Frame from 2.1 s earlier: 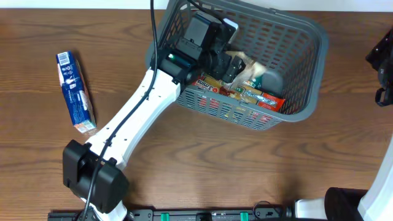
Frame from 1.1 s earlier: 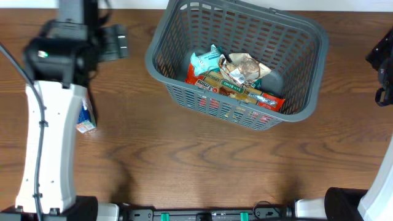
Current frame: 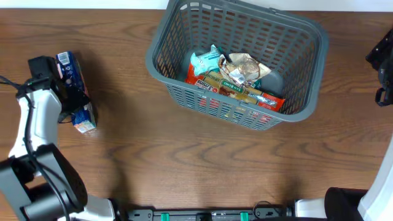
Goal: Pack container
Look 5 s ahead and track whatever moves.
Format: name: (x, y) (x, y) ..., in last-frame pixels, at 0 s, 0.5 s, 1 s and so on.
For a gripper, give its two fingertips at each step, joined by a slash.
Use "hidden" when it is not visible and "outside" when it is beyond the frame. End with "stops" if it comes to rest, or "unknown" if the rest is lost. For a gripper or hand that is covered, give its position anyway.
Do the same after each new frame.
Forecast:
blue Kleenex tissue pack: (76, 92) (76, 92) (76, 92) (76, 92) (75, 87) (79, 67) (109, 21) (198, 12) (233, 26) (233, 36) (231, 49)
robot's left gripper: (55, 123)/(79, 103) (64, 113)/(89, 97) (71, 119)/(96, 104) (73, 121)/(97, 106) (82, 116)/(86, 113) (75, 84)/(80, 81) (112, 32)/(119, 33) (180, 39)/(186, 44) (204, 40)/(208, 46) (209, 49)/(212, 54) (204, 64)/(209, 70)

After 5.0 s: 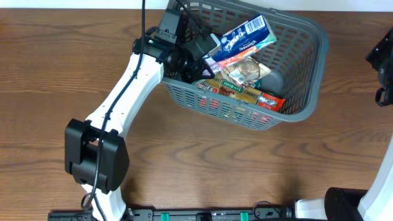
blue Kleenex tissue pack: (231, 49) (224, 57) stops
robot's left gripper: (204, 64)/(209, 70) (200, 50)/(216, 72) (181, 8)/(210, 29) (65, 18)/(114, 11) (60, 25)/(109, 17) (54, 25)/(103, 16) outside/(37, 27) outside/(39, 85) (37, 115)/(73, 92) (63, 122)/(90, 102) (74, 133)/(96, 115)

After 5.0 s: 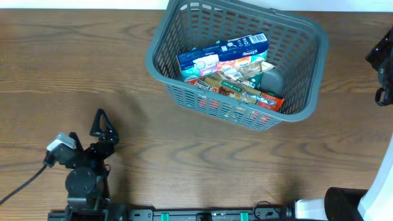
robot's left gripper: (74, 133)/(96, 115) (87, 133)/(110, 118) (93, 132)/(119, 122) (99, 132)/(126, 124) (98, 131)/(127, 125) (97, 130)/(128, 126) stops
robot's right gripper: outside outside outside outside outside outside outside outside outside outside (387, 8)/outside

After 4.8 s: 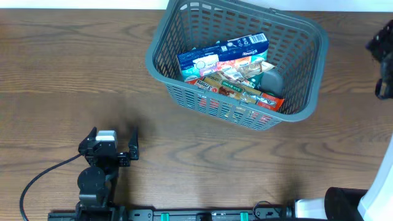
robot's right gripper: outside outside (344, 28)/(374, 54) (311, 84)/(346, 97) (302, 106)/(338, 114) (296, 115)/(331, 119) (274, 133)/(306, 131) (272, 136)/(303, 133) stops

